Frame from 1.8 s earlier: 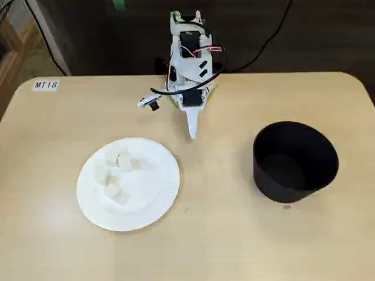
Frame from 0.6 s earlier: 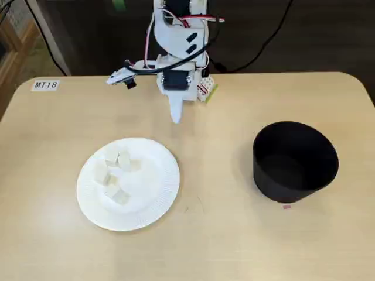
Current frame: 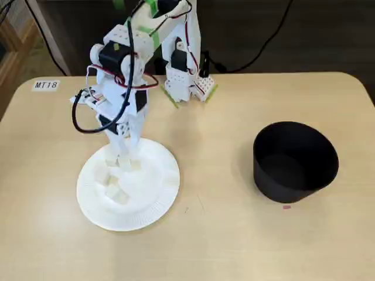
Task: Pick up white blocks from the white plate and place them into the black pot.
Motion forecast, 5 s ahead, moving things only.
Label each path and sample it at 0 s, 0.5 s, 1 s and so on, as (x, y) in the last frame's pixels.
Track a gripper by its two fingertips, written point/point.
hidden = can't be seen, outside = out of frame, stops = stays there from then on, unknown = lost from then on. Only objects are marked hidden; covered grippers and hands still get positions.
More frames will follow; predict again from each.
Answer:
white block: (114, 192) (114, 192) (113, 191) (113, 190) (97, 174) (277, 127) (288, 146) (296, 183) stops
white robot gripper: (122, 157)/(127, 154) (103, 186)/(124, 170) (105, 191)/(121, 177) (108, 197)/(118, 184) (81, 183)/(104, 165) (286, 134)/(272, 126) (300, 149)/(283, 139) (307, 160)/(289, 147) (213, 143)/(213, 139) (146, 137)/(147, 134) (136, 150)/(136, 144)

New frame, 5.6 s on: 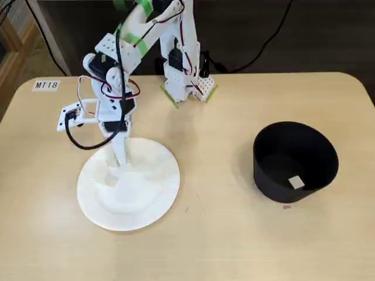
white block: (296, 183) (296, 183) (296, 183) (296, 183) (296, 183) (296, 183) (291, 182) (285, 180) stops
white block: (125, 162) (125, 162) (125, 162) (173, 157) (232, 152) (292, 147) (302, 156) (299, 170) (298, 175) stops
white robot gripper: (123, 165)/(124, 157) (125, 174)/(125, 158) (125, 170)/(125, 158) (176, 163)/(171, 155) (240, 156)/(229, 151) (304, 149)/(287, 147) (303, 147)/(289, 145) (284, 146)/(279, 144) (235, 140)/(235, 139) (178, 133)/(181, 133) (168, 136)/(171, 136)

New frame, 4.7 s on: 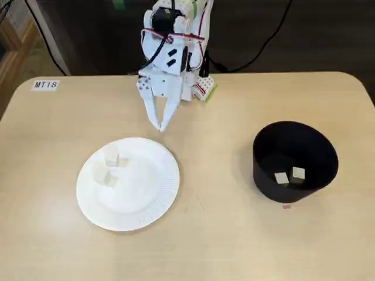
white block: (102, 175) (102, 175) (102, 175) (102, 175) (102, 175) (102, 175) (102, 175) (102, 175) (102, 174) (104, 173) (165, 165)
white robot gripper: (159, 130)/(162, 131) (174, 140)/(177, 140) (189, 150)/(191, 148) (200, 160)/(203, 157) (173, 164)/(175, 161) (129, 170)/(134, 161) (103, 178)/(115, 163) (90, 185)/(111, 165) (88, 190)/(108, 166) (98, 183)/(110, 168) (164, 174)/(167, 162)

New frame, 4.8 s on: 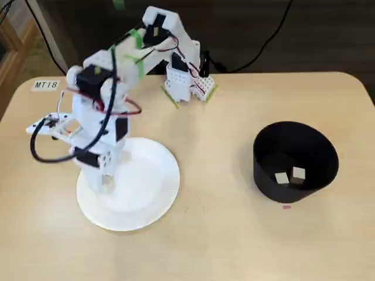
white block: (104, 181) (275, 138) (288, 146) (287, 157) stops
white block: hidden (115, 153) (115, 153) (115, 153) (115, 153) (115, 153) (114, 154) (114, 155) (113, 155) (173, 154) (274, 148)
white robot gripper: (98, 192)/(110, 176) (284, 143)/(270, 136) (298, 153)/(284, 144) (251, 155)/(247, 150) (140, 146)/(141, 143) (120, 141)/(123, 140) (115, 143)/(121, 142) (111, 150)/(121, 147) (107, 158)/(121, 152) (172, 161)/(176, 153) (284, 156)/(268, 148)

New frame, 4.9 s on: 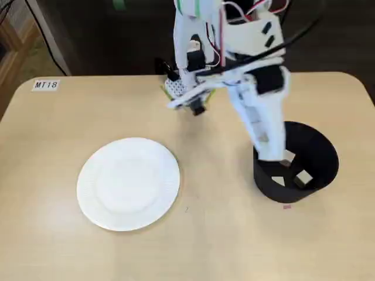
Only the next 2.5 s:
white block: (303, 179) (303, 179) (301, 184) (299, 187) stops
white block: (287, 158) (287, 158) (278, 159) (272, 159) stops
white block: (268, 151) (291, 141) (294, 159) (290, 174) stops
white robot gripper: (278, 159)/(262, 151) (301, 146)/(284, 141) (314, 147)/(289, 141) (240, 126)/(228, 121) (187, 122)/(187, 119) (183, 143)/(183, 140)

